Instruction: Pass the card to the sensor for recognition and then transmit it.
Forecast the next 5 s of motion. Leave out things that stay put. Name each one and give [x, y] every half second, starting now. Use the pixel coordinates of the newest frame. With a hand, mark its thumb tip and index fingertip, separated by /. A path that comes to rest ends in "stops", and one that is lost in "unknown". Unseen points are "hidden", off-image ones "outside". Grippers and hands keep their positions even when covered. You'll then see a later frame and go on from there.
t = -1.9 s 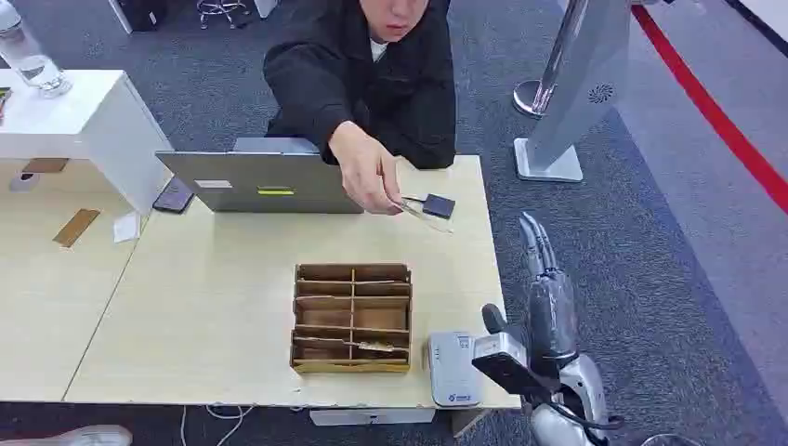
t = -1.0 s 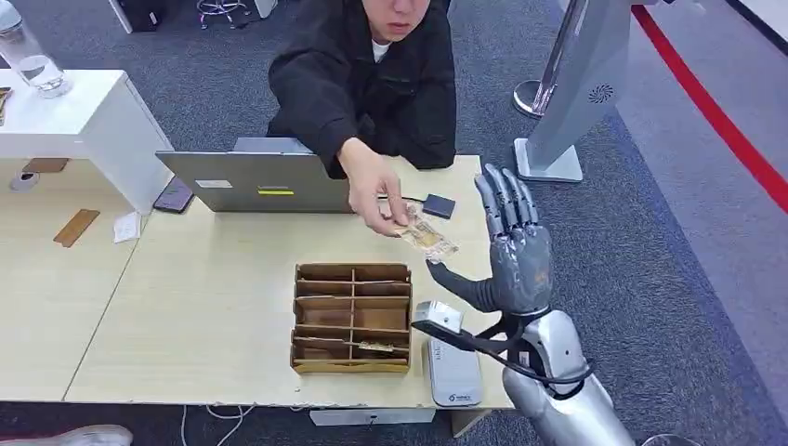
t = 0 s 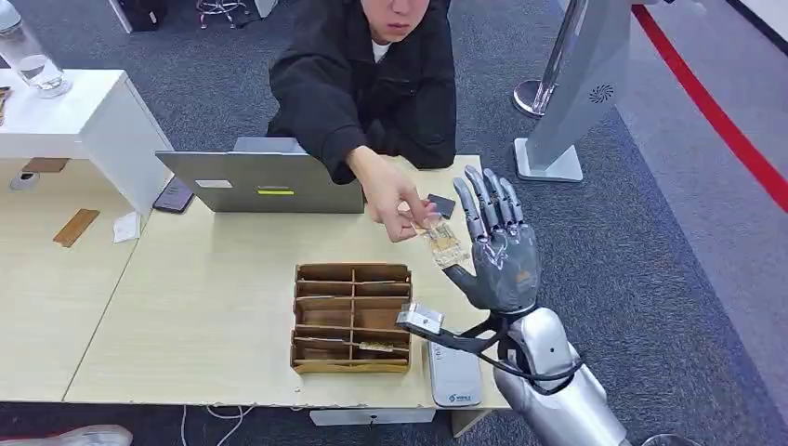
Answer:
yellow printed card: [441, 240] [440, 235] [438, 229] [435, 242] [432, 256] [431, 275] [433, 303] [433, 315] [435, 320] [442, 336] [440, 333]
grey robot hand: [446, 267]/[457, 181] [444, 250]/[452, 201] [442, 233]/[448, 222] [438, 247]/[443, 233] [434, 260]/[438, 244] [434, 280]/[437, 259] [441, 308]/[442, 281] [443, 320]/[445, 290] [443, 324]/[445, 294] [448, 339]/[447, 309] [447, 334]/[445, 305]
human hand on the left: [422, 222]/[410, 234] [425, 221]/[417, 232] [428, 219]/[425, 230] [340, 192]/[330, 199] [252, 165]/[235, 168] [199, 149]/[178, 149] [198, 149]/[176, 148] [198, 149]/[177, 148] [201, 149]/[180, 148] [195, 150]/[171, 149] [196, 150]/[173, 148]

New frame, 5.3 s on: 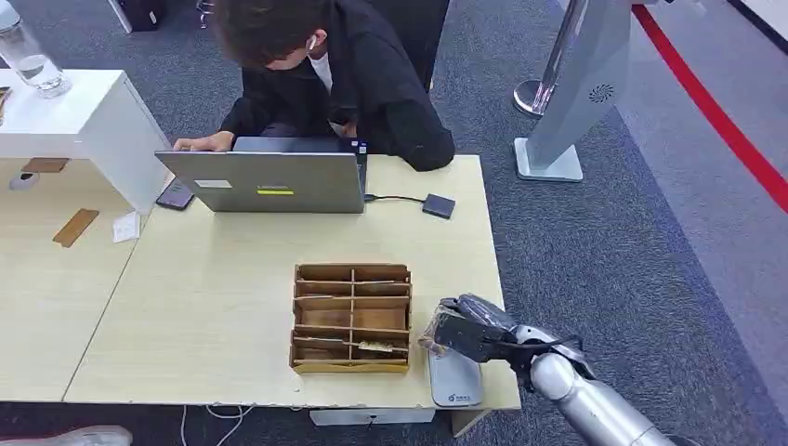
yellow printed card: [440, 331] [450, 323] [466, 321] [480, 324] [485, 327] [480, 333] [472, 341] [473, 343] [473, 343] [462, 358] [454, 368]
grey robot hand: [446, 331]/[443, 303] [455, 324]/[455, 296] [471, 322]/[472, 292] [484, 323]/[485, 293] [489, 326]/[488, 296] [486, 332]/[484, 303] [479, 340]/[477, 310] [480, 341]/[477, 312] [480, 341]/[477, 312] [468, 356]/[462, 327] [461, 366]/[453, 337]
human hand on the left: [197, 150]/[174, 148] [199, 150]/[177, 148] [197, 150]/[176, 148] [196, 150]/[175, 148] [195, 150]/[173, 148] [191, 147]/[169, 147] [228, 118]/[212, 124] [309, 87]/[305, 105] [334, 47]/[335, 47] [336, 17]/[336, 3] [335, 17]/[335, 4]

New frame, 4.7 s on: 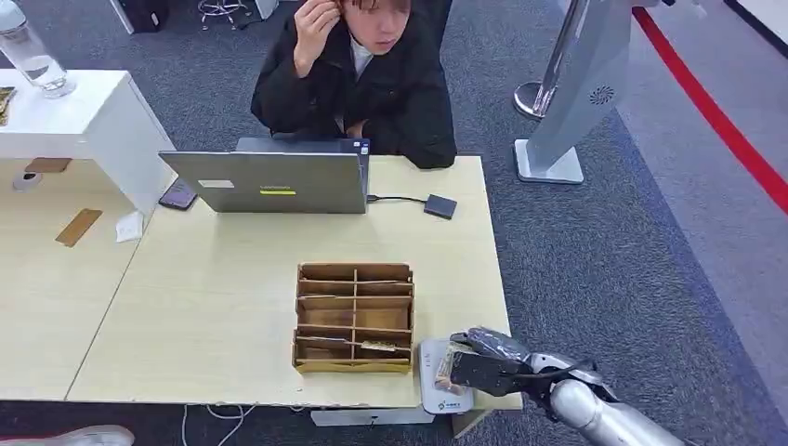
yellow printed card: [454, 368] [454, 368] [454, 367] [460, 358] [462, 336] [453, 276] [452, 270] [436, 223] [414, 191] [345, 121] [310, 90]
grey robot hand: [461, 366]/[453, 338] [461, 366]/[453, 337] [461, 366]/[452, 336] [465, 359]/[457, 330] [465, 340]/[464, 313] [453, 285]/[462, 261] [452, 275]/[457, 254] [436, 229]/[445, 212] [405, 198]/[405, 184] [379, 222]/[395, 152] [357, 245]/[390, 150]
human hand on the left: [336, 17]/[336, 4] [334, 17]/[334, 4] [332, 16]/[333, 5] [327, 25]/[329, 14] [331, 70]/[337, 74] [367, 117]/[373, 139] [399, 137]/[394, 158] [414, 189]/[403, 227] [398, 189]/[398, 205] [329, 111]/[336, 132] [297, 80]/[294, 90]
human hand on the right: [347, 129]/[348, 137] [347, 129]/[348, 137] [347, 129]/[348, 137] [347, 129]/[348, 137] [347, 129]/[348, 137] [348, 126]/[350, 134] outside outside outside [343, 127]/[345, 136] [330, 111]/[329, 132]

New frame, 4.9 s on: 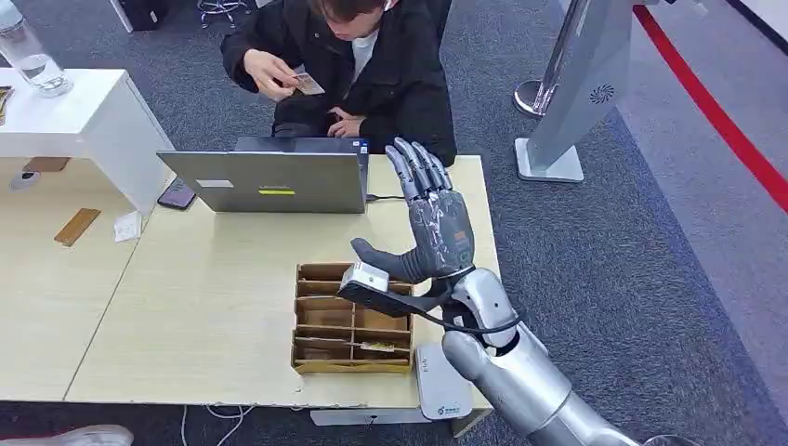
yellow printed card: [305, 83] [330, 118] [337, 124] stops
grey robot hand: [356, 243]/[389, 149] [361, 253]/[395, 153] [389, 269]/[420, 166] [484, 297]/[477, 225] [473, 343]/[474, 262] [410, 376]/[437, 280] [382, 388]/[406, 297] [385, 384]/[383, 311] [390, 379]/[373, 314] [392, 368]/[374, 316] [392, 359]/[378, 326]
human hand on the left: [297, 75]/[295, 85] [295, 97]/[289, 111] [197, 149]/[172, 148] [197, 149]/[174, 149] [199, 149]/[177, 149] [198, 150]/[174, 149] [196, 150]/[171, 149] [195, 150]/[170, 149] [199, 150]/[177, 150] stops
human hand on the right: [331, 110]/[329, 132] [327, 115]/[330, 131] [340, 121]/[340, 134] stops

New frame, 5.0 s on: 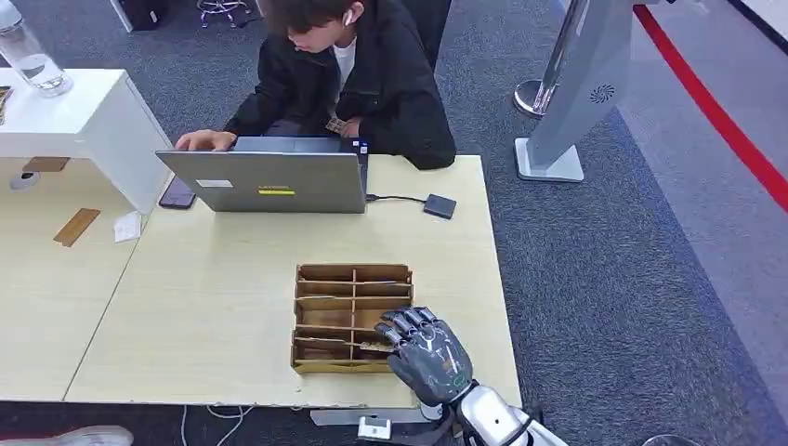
yellow printed card: [337, 126] [337, 126] [337, 126] [337, 126] [337, 126] [337, 126] [336, 131] [323, 135] [333, 112] [377, 144] [408, 176]
grey robot hand: [392, 359]/[378, 326] [391, 356]/[383, 333] [390, 353]/[386, 337] [388, 348]/[383, 336] [387, 347]/[382, 335] [387, 346]/[382, 334] [389, 339]/[385, 326] [392, 335]/[390, 318] [390, 334]/[379, 278] [388, 330]/[372, 264] [384, 323]/[364, 255]
human hand on the left: [199, 149]/[177, 148] [185, 169]/[166, 172] [176, 182]/[158, 188] [183, 171]/[165, 177] [180, 170]/[163, 176] [186, 164]/[167, 169] [195, 153]/[171, 155] [195, 153]/[171, 153] [195, 153]/[171, 154] [193, 156]/[170, 163] [190, 160]/[169, 172]
human hand on the right: [341, 122]/[340, 134] [341, 122]/[340, 134] [341, 122]/[340, 134] [341, 122]/[340, 134] [341, 122]/[340, 134] [340, 122]/[339, 135] [339, 128]/[338, 137] [325, 130]/[326, 138] [329, 107]/[324, 116] [368, 141]/[372, 150] [396, 176]/[410, 183]

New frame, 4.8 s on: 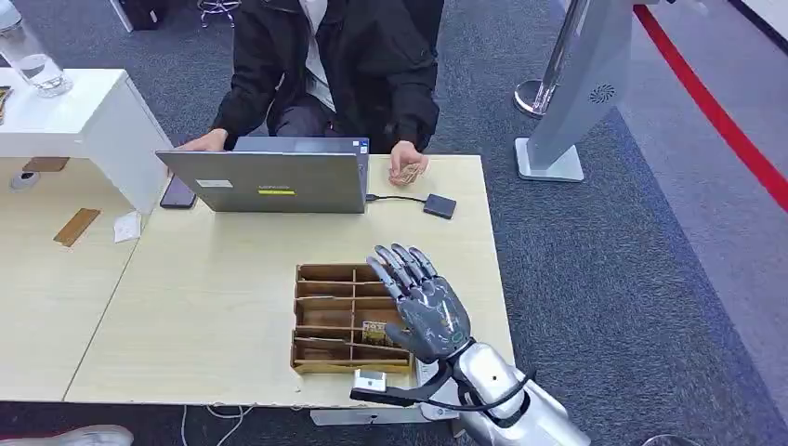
yellow printed card: [408, 172] [410, 182] [411, 187] [411, 187] [409, 186] [408, 185] [421, 189] [421, 196] [421, 206] [416, 206] [413, 205]
grey robot hand: [388, 328]/[369, 260] [378, 315]/[357, 248] [372, 308]/[350, 239] [372, 307]/[351, 238] [372, 306]/[351, 237] [370, 305]/[347, 236] [365, 302]/[342, 232] [363, 297]/[342, 228] [370, 296]/[348, 226] [377, 294]/[355, 224] [380, 294]/[358, 224]
human hand on the left: [192, 158]/[170, 170] [187, 163]/[167, 175] [184, 166]/[164, 179] [190, 159]/[169, 166] [230, 139]/[215, 142] [307, 121]/[306, 134] [368, 135]/[377, 146] stops
human hand on the right: [395, 171]/[409, 180] [396, 182]/[411, 188] [396, 189]/[413, 193] [397, 188]/[413, 193] [396, 186]/[410, 192] [397, 187]/[411, 190] [413, 197]/[434, 182] [413, 200]/[432, 190] [414, 202]/[428, 206] [414, 198]/[422, 205] [410, 200]/[418, 207]

